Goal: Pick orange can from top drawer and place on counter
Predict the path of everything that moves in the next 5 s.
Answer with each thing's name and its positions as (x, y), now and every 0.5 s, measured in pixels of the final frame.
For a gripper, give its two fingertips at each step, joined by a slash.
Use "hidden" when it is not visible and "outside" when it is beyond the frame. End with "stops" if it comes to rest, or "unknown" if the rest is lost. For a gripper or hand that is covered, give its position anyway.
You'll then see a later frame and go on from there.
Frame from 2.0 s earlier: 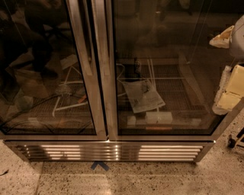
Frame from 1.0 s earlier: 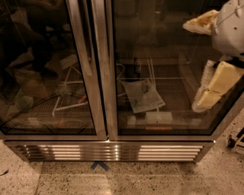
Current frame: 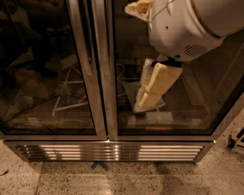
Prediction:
robot gripper with yellow fingers: (126, 9)/(137, 110) (121, 7)/(130, 109) (118, 8)/(122, 104) (120, 2)/(115, 86) (121, 0)/(113, 79) (121, 0)/(114, 78) (118, 0)/(113, 74) (115, 0)/(113, 72) (113, 0)/(113, 70) (112, 0)/(113, 68) (112, 0)/(115, 66)

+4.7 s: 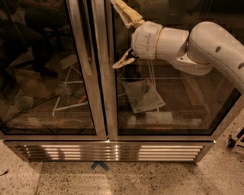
robot gripper with yellow fingers: (111, 0)/(113, 67) (113, 0)/(115, 65) (109, 5)/(111, 53) (108, 23)/(109, 39) (107, 30)/(107, 34) (107, 30)/(107, 34) (107, 30)/(107, 34) (106, 31)/(106, 36) (105, 31)/(105, 36) (103, 31)/(104, 36) (103, 31)/(103, 36)

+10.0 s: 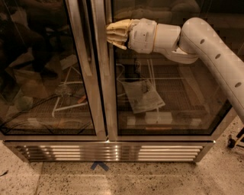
robot gripper with yellow fingers: (103, 29)/(103, 35) (103, 29)/(104, 35) (104, 29)/(104, 34) (105, 28)/(105, 34) (105, 28)/(105, 34) (105, 27)/(106, 33) (105, 26)/(106, 32) (106, 26)/(106, 32) (107, 26)/(108, 32) (108, 26)/(109, 32) (110, 25)/(110, 32)

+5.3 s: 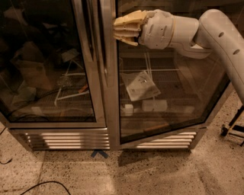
steel-framed glass refrigerator door: (170, 66) (171, 66) (170, 66) (171, 66) (172, 67) (173, 67) (173, 67) (169, 63) (167, 61) stops
robot gripper with yellow fingers: (111, 24)/(112, 32) (111, 23)/(111, 31) (111, 24)/(111, 32) (112, 22)/(112, 31) (114, 23)/(114, 31) (116, 24)/(117, 32) (119, 28)/(119, 33) (146, 55)/(146, 60) (159, 65)/(159, 70) (161, 65)/(161, 70) (154, 59)/(154, 63)

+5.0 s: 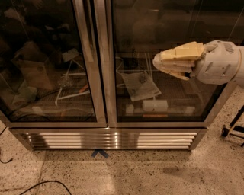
robot gripper with yellow fingers: (154, 59)/(154, 63) (159, 24)/(155, 76) (161, 12)/(155, 80) (145, 8)/(145, 75) (126, 9)/(135, 72) (111, 23)/(117, 54) (103, 33)/(103, 36) (102, 28)/(102, 30) (103, 26)/(104, 29) stops

